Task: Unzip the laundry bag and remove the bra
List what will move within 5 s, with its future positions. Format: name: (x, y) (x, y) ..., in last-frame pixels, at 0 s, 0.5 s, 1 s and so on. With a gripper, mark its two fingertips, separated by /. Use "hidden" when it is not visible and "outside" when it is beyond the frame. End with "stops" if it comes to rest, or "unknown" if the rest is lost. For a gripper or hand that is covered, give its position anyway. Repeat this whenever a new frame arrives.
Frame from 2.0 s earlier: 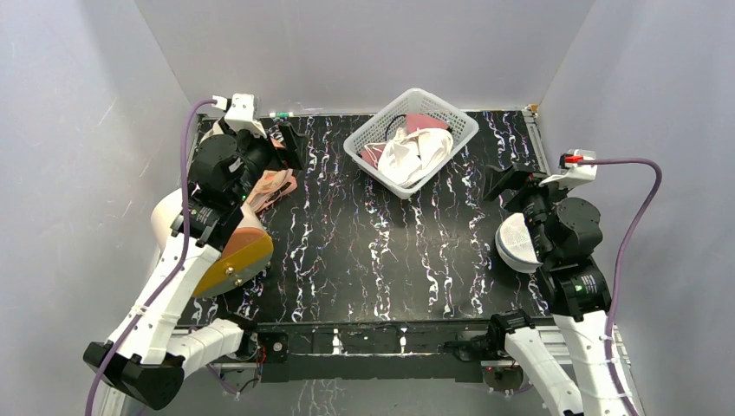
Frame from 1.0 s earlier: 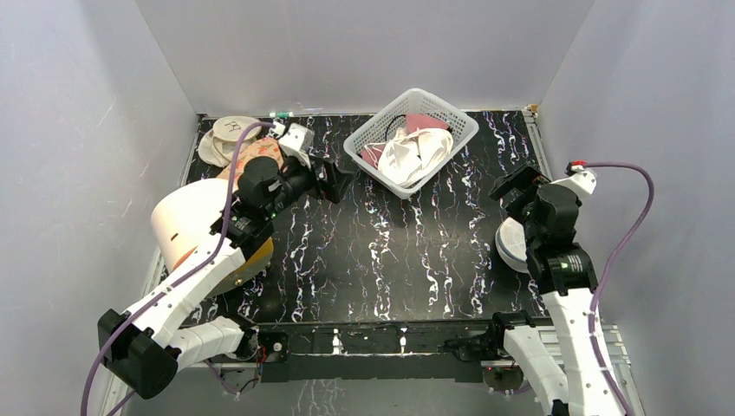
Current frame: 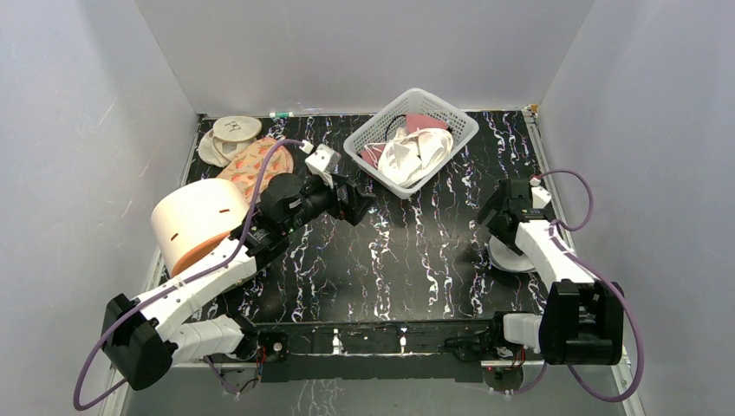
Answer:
white mesh laundry bag: (516, 244) (475, 241) (459, 239) (459, 238) (452, 241) (436, 235) (428, 231) (422, 232) (392, 245) (377, 251) (377, 251)
robot's left gripper: (350, 180)/(376, 197) (354, 189)/(379, 205) (340, 181)/(368, 197) (339, 180)/(368, 196) (341, 183)/(369, 199) (343, 186)/(371, 202) (343, 185)/(371, 201) (341, 184)/(369, 200) (342, 186)/(369, 202) (341, 187)/(369, 203) (338, 206)/(363, 225)
robot's right gripper: (483, 222)/(509, 243) (428, 233)/(453, 243) (377, 242)/(400, 241) (475, 201)/(506, 217) (480, 248)/(511, 264) (458, 242)/(491, 251) (423, 199)/(452, 198) (427, 212)/(455, 214) (415, 224)/(421, 224) (379, 218)/(384, 214) (396, 211)/(422, 204)

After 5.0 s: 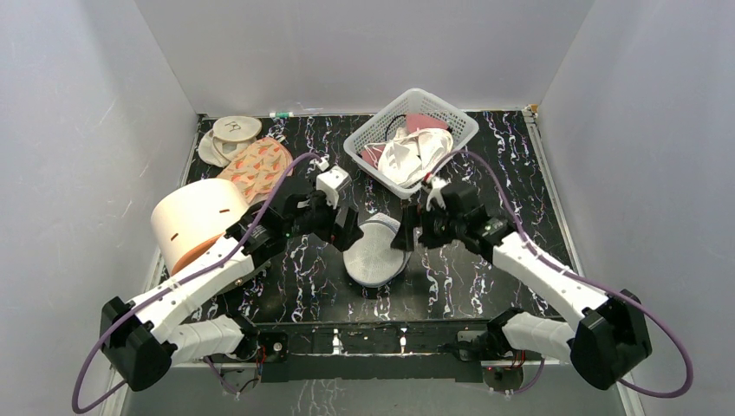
white mesh laundry bag: (377, 251) (383, 249) (401, 245) (395, 246) (392, 249) (390, 245) (374, 242) (374, 241) (372, 241) (367, 242) (377, 253)
robot's left gripper: (339, 213)/(363, 233) (355, 222)/(378, 242) (369, 240)/(388, 267) (390, 239)/(403, 272) (405, 229)/(424, 253) (383, 225)/(409, 240) (369, 221)/(397, 238) (377, 225)/(404, 246) (387, 239)/(399, 254) (378, 237)/(379, 237) (371, 236)/(371, 236)
robot's right gripper: (392, 245)/(416, 240) (400, 240)/(410, 241) (393, 198)/(418, 195) (436, 206)/(468, 209) (436, 229)/(459, 235) (410, 249)/(426, 251) (387, 244)/(404, 244) (454, 214)/(477, 225) (447, 225)/(467, 233) (428, 235)/(440, 237) (400, 240)/(406, 237)

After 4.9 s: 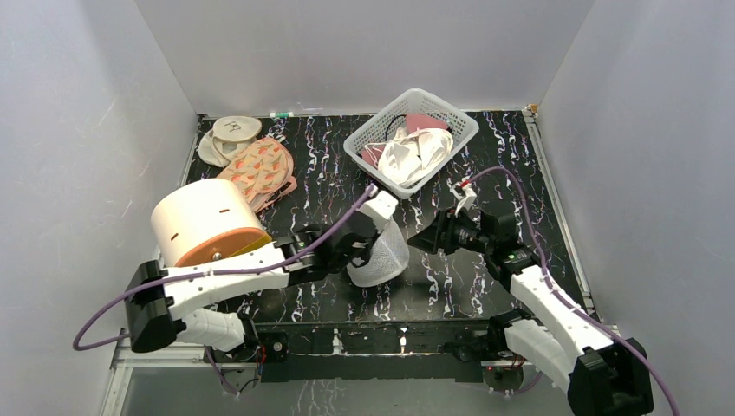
white mesh laundry bag: (377, 252) (381, 258) (382, 263) (383, 265) (383, 266) (383, 266) (381, 267) (381, 264) (380, 260) stops
robot's left gripper: (372, 231)/(372, 231) (375, 238)/(375, 238) (378, 243)/(378, 243) (379, 245)/(379, 245) (378, 246)/(378, 246) (377, 247)/(377, 247) (375, 246)/(375, 246) (379, 232)/(396, 245) (383, 235)/(398, 245) (381, 235)/(381, 236) (378, 230)/(378, 230)
robot's right gripper: (409, 240)/(417, 238) (398, 241)/(403, 238) (398, 239)/(403, 237) (397, 241)/(400, 239) (395, 238)/(397, 236) (397, 237)/(397, 237) (400, 227)/(400, 227) (398, 228)/(398, 228) (392, 227)/(392, 227) (393, 231)/(393, 231) (397, 222)/(397, 222)

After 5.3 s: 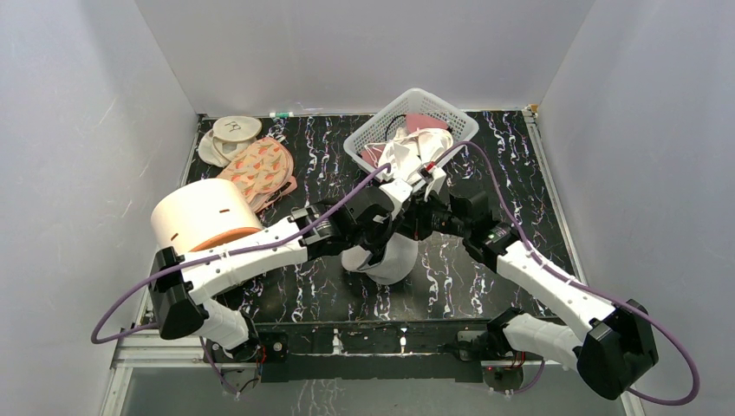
robot's left gripper: (374, 228)/(385, 237) (375, 230)/(387, 239) (375, 232)/(375, 232) (365, 228)/(369, 232) (368, 229)/(382, 240) (374, 235)/(375, 236) (371, 233)/(371, 233) (362, 233)/(369, 239) (369, 235)/(383, 247) (375, 240)/(375, 240) (371, 231)/(372, 232)

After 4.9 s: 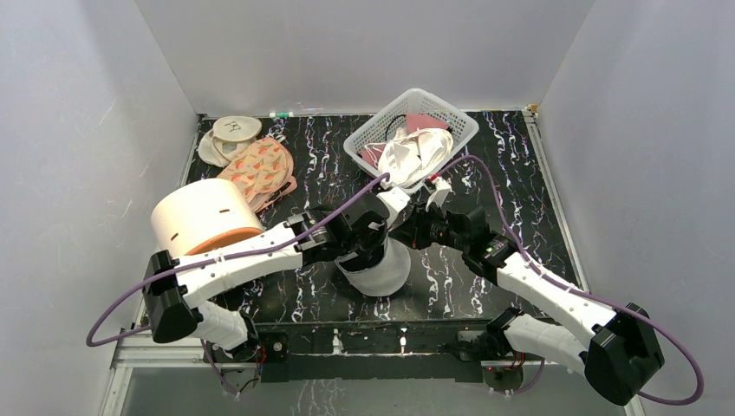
robot's left gripper: (373, 237)/(373, 237) (370, 230)/(381, 241) (380, 239)/(394, 250) (378, 240)/(378, 240) (367, 235)/(367, 235) (366, 237)/(366, 237) (356, 226)/(356, 226) (373, 238)/(383, 252) (363, 215)/(391, 240) (320, 212)/(355, 225) (265, 192)/(304, 194)
robot's right gripper: (390, 233)/(390, 233) (393, 233)/(393, 233) (389, 233)/(389, 233) (394, 232)/(394, 232) (397, 229)/(397, 229) (394, 230)/(394, 230) (407, 231)/(416, 229) (421, 223)/(437, 222) (417, 224)/(442, 221) (383, 245)/(402, 230) (343, 270)/(360, 249)

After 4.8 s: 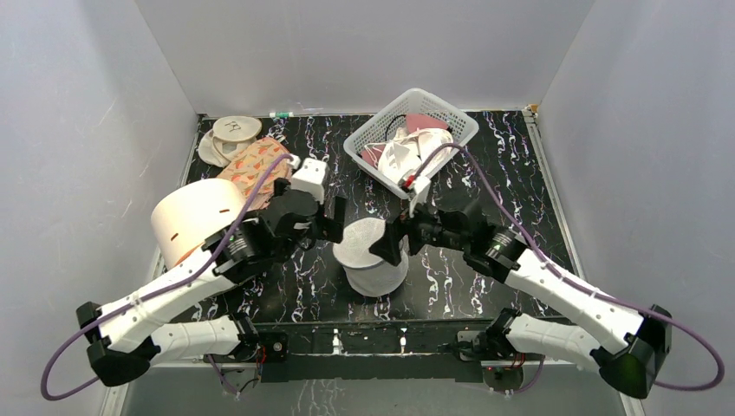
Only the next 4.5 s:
white mesh laundry bag: (372, 257) (372, 257) (372, 257) (372, 258) (373, 259) (374, 260) (373, 254) (378, 254) (381, 258) (390, 262)
robot's left gripper: (307, 204)/(343, 215) (263, 192)/(303, 193) (268, 193)/(308, 195) (269, 193)/(309, 195) (270, 193)/(310, 196) (276, 194)/(315, 198) (311, 211)/(347, 218) (335, 249)/(357, 253) (344, 263)/(350, 264) (345, 266)/(350, 267)
robot's right gripper: (369, 249)/(388, 229) (342, 270)/(359, 249) (341, 270)/(352, 255) (344, 267)/(349, 259) (344, 259)/(345, 258) (367, 230)/(367, 230) (393, 211)/(393, 211) (410, 215)/(410, 215) (434, 226)/(435, 227) (432, 215)/(452, 217)

